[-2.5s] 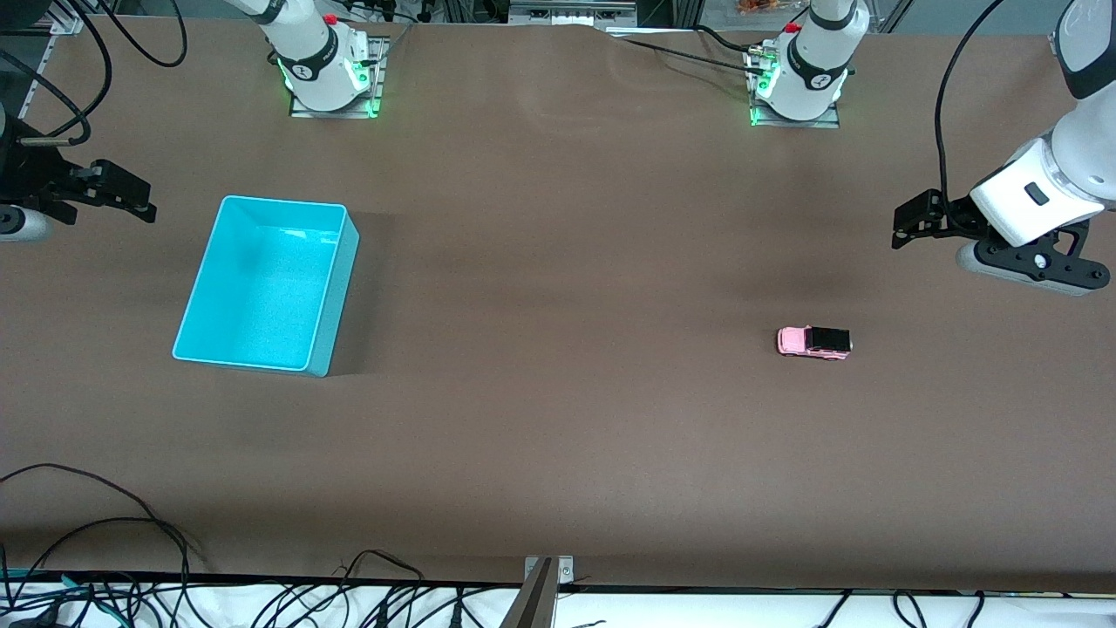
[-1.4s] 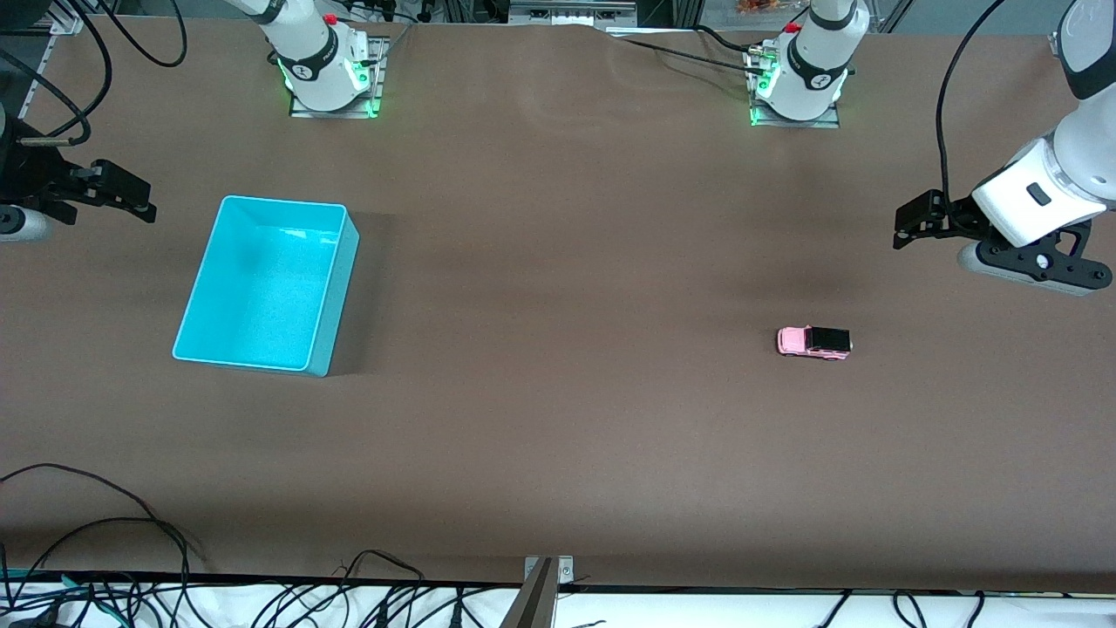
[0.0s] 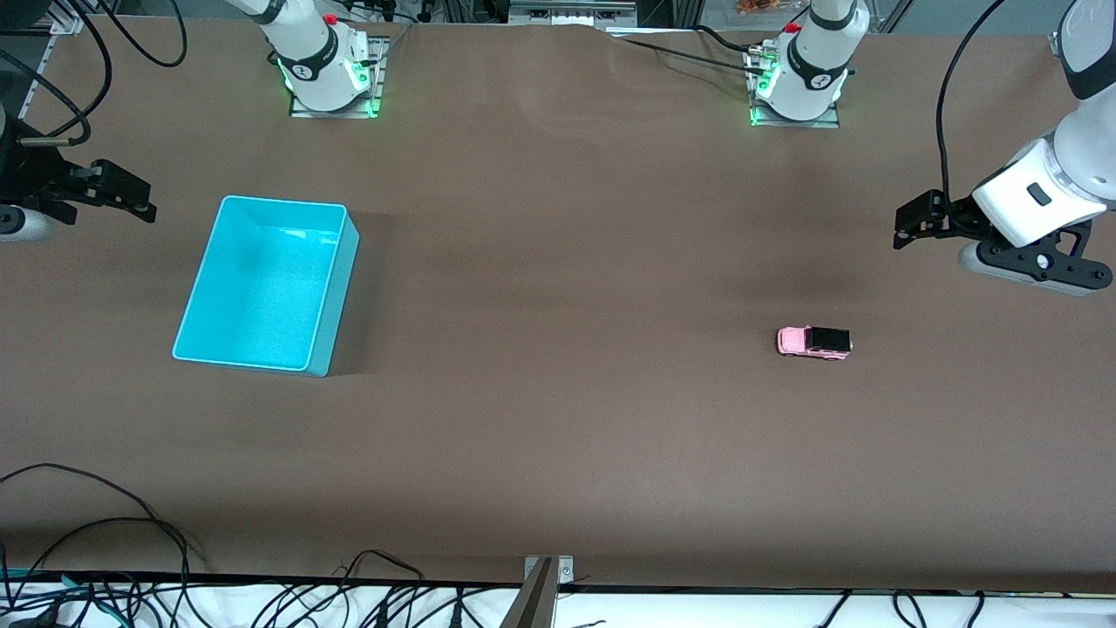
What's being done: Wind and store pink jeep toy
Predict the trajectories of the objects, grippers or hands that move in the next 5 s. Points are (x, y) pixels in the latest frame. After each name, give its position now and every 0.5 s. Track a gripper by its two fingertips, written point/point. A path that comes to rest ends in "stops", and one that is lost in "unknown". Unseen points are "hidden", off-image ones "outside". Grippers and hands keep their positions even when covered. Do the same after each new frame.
robot's left gripper: (898, 241)/(965, 258) (898, 241)/(966, 258) (899, 241)/(966, 258) (899, 242)/(967, 258) (883, 251)/(946, 272) (863, 270)/(914, 304) (847, 300)/(881, 344) (826, 308)/(843, 354) (821, 308)/(827, 353) (822, 319)/(825, 363) (820, 332)/(822, 355)

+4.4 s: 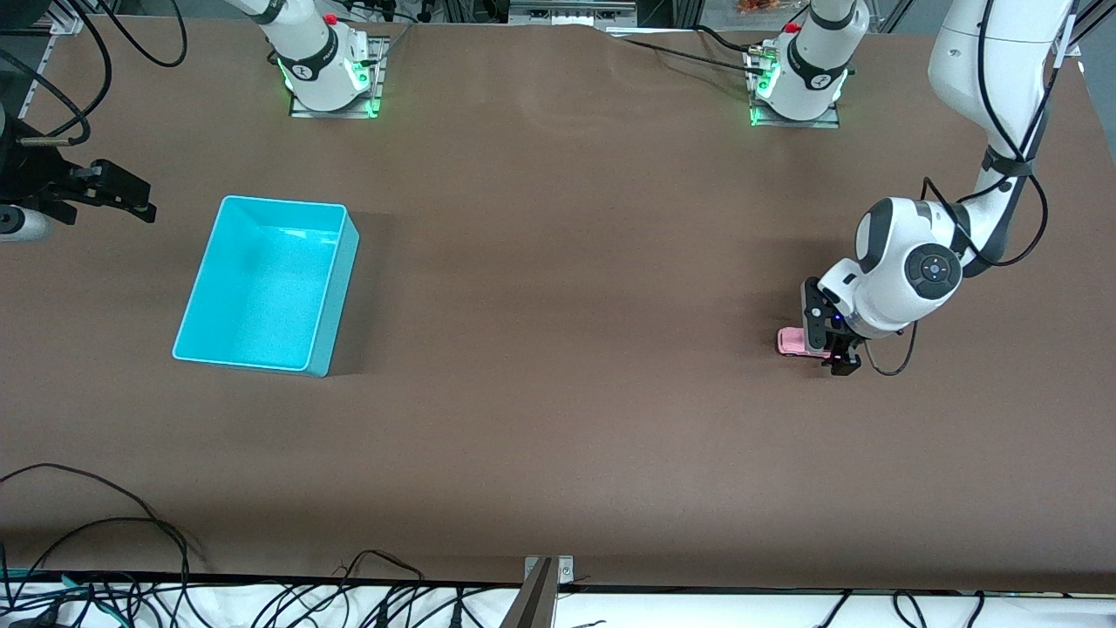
pink toy jeep: (814, 342) (814, 342) (814, 342) (839, 345) (903, 348) (942, 351) (957, 351) (957, 351) (940, 349) (886, 348) (773, 345)
robot's left gripper: (823, 319)/(827, 363) (820, 328)/(822, 357) (820, 332)/(822, 356) (840, 333)/(842, 357) (910, 337)/(914, 361) (947, 339)/(952, 362) (962, 339)/(968, 362) (963, 339)/(968, 362) (966, 328)/(975, 371) (988, 307)/(1004, 354) (989, 300)/(1012, 350)

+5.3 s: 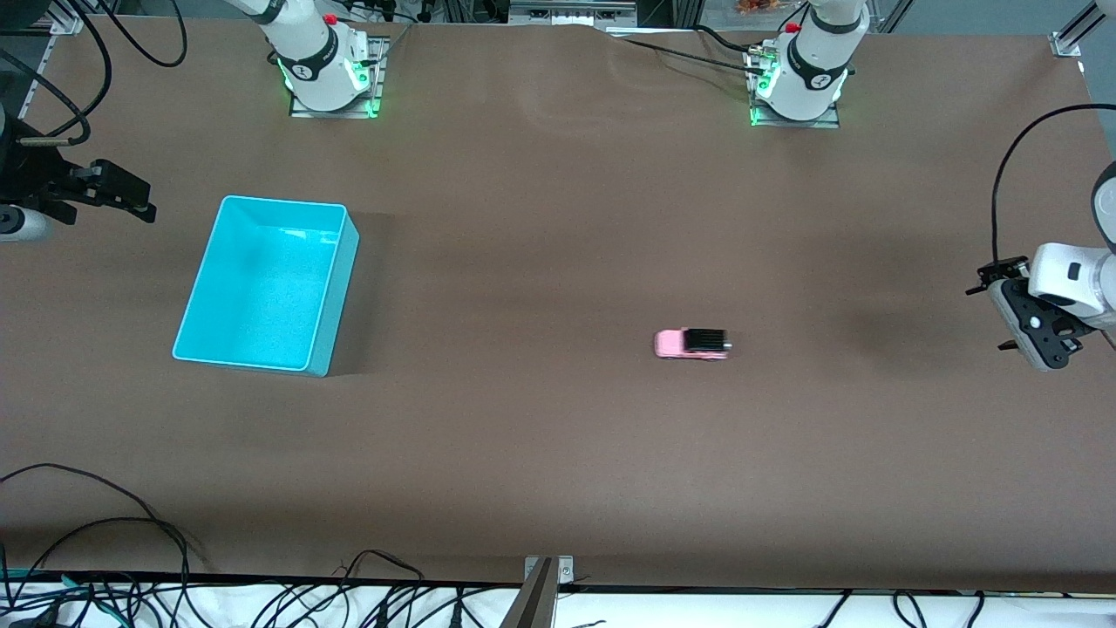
pink toy jeep: (692, 344) (511, 338) (457, 336) (402, 333) (370, 331) (370, 331) (370, 331) (370, 331) (363, 327) (322, 305) (247, 269)
robot's left gripper: (972, 293)/(1002, 343) (958, 278)/(1002, 328) (928, 275)/(980, 321) (885, 267)/(943, 303) (874, 255)/(938, 281) (899, 256)/(967, 276) (900, 225)/(968, 244) stops
robot's right gripper: (76, 217)/(149, 215) (76, 217)/(149, 215) (76, 217)/(149, 215) (106, 221)/(178, 216) (215, 273)/(272, 239) (303, 332)/(328, 284) (343, 355)/(357, 308) (365, 351)/(376, 307) (368, 344)/(373, 319) (297, 311)/(304, 282) (222, 274)/(230, 244)

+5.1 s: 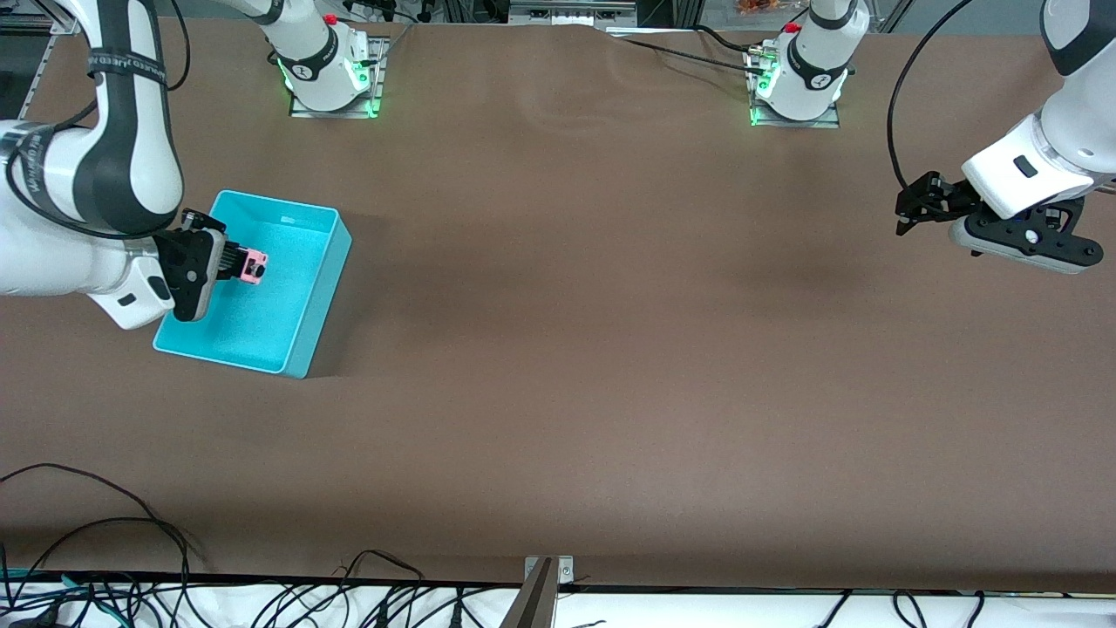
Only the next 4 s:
pink toy jeep: (232, 262) (265, 256) (272, 259) stops
robot's right gripper: (224, 273)/(232, 245) (259, 268)/(266, 244) (265, 264)/(271, 240) (250, 288)/(262, 242) (173, 283)/(217, 239) (113, 249)/(181, 236) (76, 239)/(148, 232) (67, 234)/(137, 228) (69, 195)/(142, 189)

